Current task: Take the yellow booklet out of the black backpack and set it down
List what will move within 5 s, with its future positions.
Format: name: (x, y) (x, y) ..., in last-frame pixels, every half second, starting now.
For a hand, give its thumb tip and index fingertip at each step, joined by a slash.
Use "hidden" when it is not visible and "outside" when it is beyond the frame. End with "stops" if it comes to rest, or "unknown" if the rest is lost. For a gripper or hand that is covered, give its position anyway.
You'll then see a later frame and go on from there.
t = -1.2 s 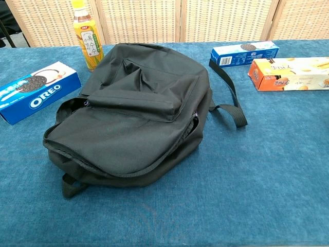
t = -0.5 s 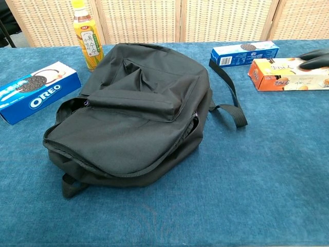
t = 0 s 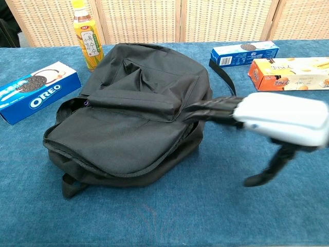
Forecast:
black backpack: (131, 116) (131, 116) (130, 116) (131, 116) (131, 114) (131, 105) (132, 102) (133, 101) (134, 99) (135, 97) (137, 96)
yellow and white booklet: hidden hidden hidden (144, 122) (144, 121) (144, 120) (144, 118) (144, 117) (144, 117) (145, 116) (137, 110)
left robot hand: outside outside outside outside outside outside (60, 134)/(104, 79) (96, 150)/(156, 108) (119, 144)/(170, 118) (137, 136)/(172, 118) (140, 127)/(167, 116)
right robot hand: (245, 184)/(182, 121) (178, 161)/(130, 107) (158, 143)/(143, 128) (160, 110)/(155, 103) (164, 84)/(165, 76) (174, 56)/(176, 50) (181, 55)/(183, 49) (189, 56)/(191, 50) (195, 57)/(197, 50) (200, 54)/(202, 48) (202, 54)/(204, 47)

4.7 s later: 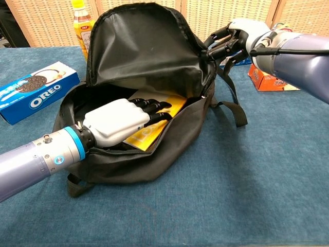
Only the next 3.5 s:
black backpack: (136, 97) (138, 96) (144, 95) (146, 95) (150, 97) (151, 102) (150, 110) (149, 113)
yellow and white booklet: (144, 115) (133, 107) (99, 64) (23, 16) (2, 17) (2, 69) (3, 81) (3, 81)
left robot hand: (143, 133)/(171, 119) (139, 123)/(165, 115) (113, 63)/(136, 61) outside outside outside outside outside
right robot hand: (201, 54)/(204, 47) (203, 54)/(205, 47) (209, 51)/(212, 45) (211, 51)/(213, 45) (215, 57)/(217, 50) (213, 65)/(213, 57) (223, 79)/(202, 46) outside

